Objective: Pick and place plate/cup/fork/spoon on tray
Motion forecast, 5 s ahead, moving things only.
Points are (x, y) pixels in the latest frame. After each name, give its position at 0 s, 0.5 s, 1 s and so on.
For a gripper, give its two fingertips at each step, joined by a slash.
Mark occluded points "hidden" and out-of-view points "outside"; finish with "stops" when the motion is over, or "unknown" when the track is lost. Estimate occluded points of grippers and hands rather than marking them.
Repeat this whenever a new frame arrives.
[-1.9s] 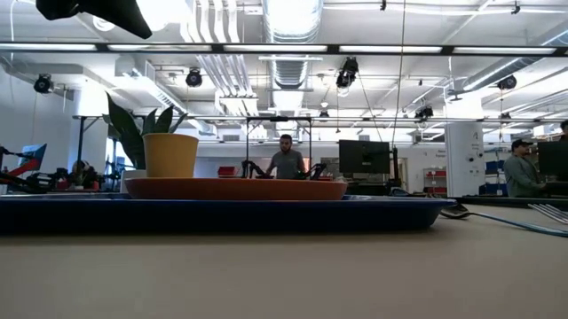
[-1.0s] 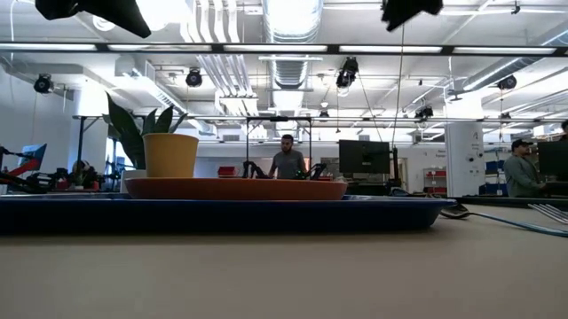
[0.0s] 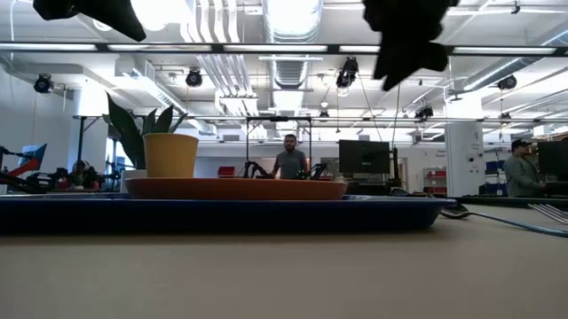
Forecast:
orange plate: (236, 190) (236, 190) (236, 190) (236, 190) (233, 190) (223, 190) (223, 190) (223, 190) (223, 190) (221, 190) (214, 190)
robot's right gripper: (372, 78)/(380, 88) (338, 112)/(338, 112) (350, 150)/(350, 150) (339, 190)/(339, 190) (329, 188)/(329, 188) (306, 167)/(306, 167) (318, 174)/(318, 174) (325, 179)/(326, 179) (316, 177)/(316, 177) (314, 173)/(315, 173) (321, 207)/(321, 207)

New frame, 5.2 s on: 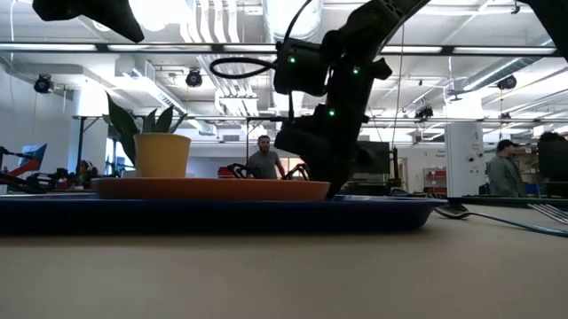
blue tray: (211, 215) (209, 215) (211, 215) (222, 215) (234, 215) stops
orange plate: (211, 190) (202, 190) (206, 190) (222, 190) (238, 190) stops
yellow cup: (162, 166) (160, 166) (163, 166) (175, 166) (188, 167) stops
robot's left gripper: (142, 40)/(142, 40) (142, 40)/(142, 40) (142, 40)/(142, 40) (142, 40)/(142, 40) (142, 40)/(142, 40) (142, 40)/(142, 40) (148, 45)/(148, 45) (180, 61)/(187, 57) (177, 89)/(185, 84) (182, 139)/(189, 137) (201, 136)/(208, 132)
robot's right gripper: (313, 207)/(313, 207) (300, 199)/(300, 199) (325, 209)/(325, 209) (337, 213)/(337, 213) (348, 201)/(348, 201) (296, 104)/(296, 105) (300, 46)/(300, 46) outside outside stops

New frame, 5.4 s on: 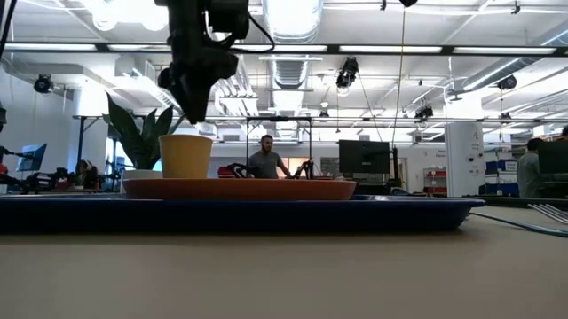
yellow cup: (186, 167) (186, 167) (186, 167) (175, 160) (162, 152) (152, 147) (143, 158) (144, 166) stops
robot's left gripper: (197, 123)/(203, 121) (185, 134)/(190, 133) (174, 149)/(178, 149) (172, 158)/(175, 158) (149, 148)/(149, 148) (147, 132)/(147, 132) (146, 141)/(146, 141) (136, 158)/(136, 158) (144, 157)/(144, 157) (144, 155)/(145, 155) (156, 134)/(162, 131)

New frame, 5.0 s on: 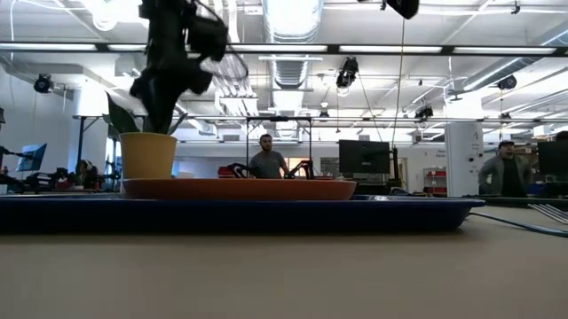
orange plate: (240, 190) (240, 190) (240, 190) (240, 190) (240, 190) (240, 190) (233, 190) (223, 190) (212, 190) stops
robot's left gripper: (156, 134)/(162, 131) (202, 43)/(207, 33) (180, 19)/(182, 5) (183, 24)/(182, 6) (171, 1)/outside (173, 2)/outside outside outside stops
robot's right gripper: outside (427, 59)/(428, 62) (485, 83)/(493, 90) (494, 153)/(512, 151) (503, 172)/(524, 174) (392, 122)/(402, 128) (357, 182)/(357, 183) (323, 179)/(323, 179) (356, 150)/(356, 150) (472, 154)/(489, 159) (478, 190)/(499, 190)

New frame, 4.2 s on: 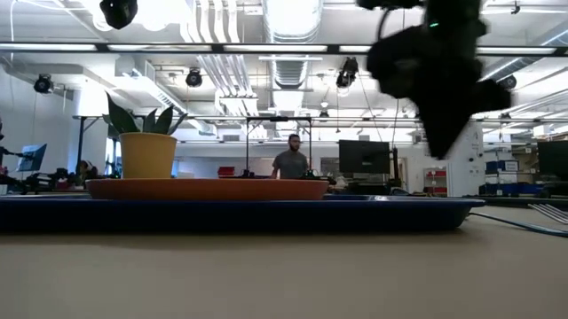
orange plate: (208, 190) (208, 190) (208, 190) (208, 190) (208, 190) (202, 190) (197, 190) stops
metal spoon: (502, 220) (503, 219) (504, 218) (504, 217) (504, 217) (495, 207) (447, 138) (391, 134) (357, 167) (346, 189) hidden
robot's right gripper: (431, 150)/(435, 151) (473, 169)/(495, 173) (482, 199)/(503, 198) (487, 228)/(510, 226) (499, 232)/(507, 231) (501, 222)/(501, 222) (468, 127)/(468, 127) (374, 122)/(374, 122) (346, 166)/(346, 166) (337, 184)/(337, 185) (331, 212)/(332, 213)

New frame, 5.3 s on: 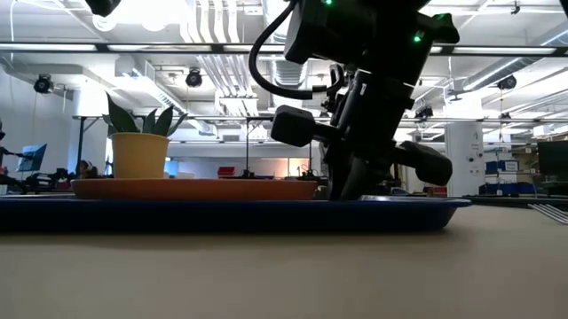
metal fork: (556, 214) (556, 214) (556, 214) (556, 214) (556, 214) (556, 214) (556, 214) (555, 215) (553, 208) (541, 155) (406, 118)
robot's right gripper: (332, 210)/(332, 211) (328, 206)/(335, 208) (342, 151)/(353, 155) (422, 105)/(432, 106) (509, 108)/(518, 108) outside outside outside outside outside (395, 110)/(399, 112)

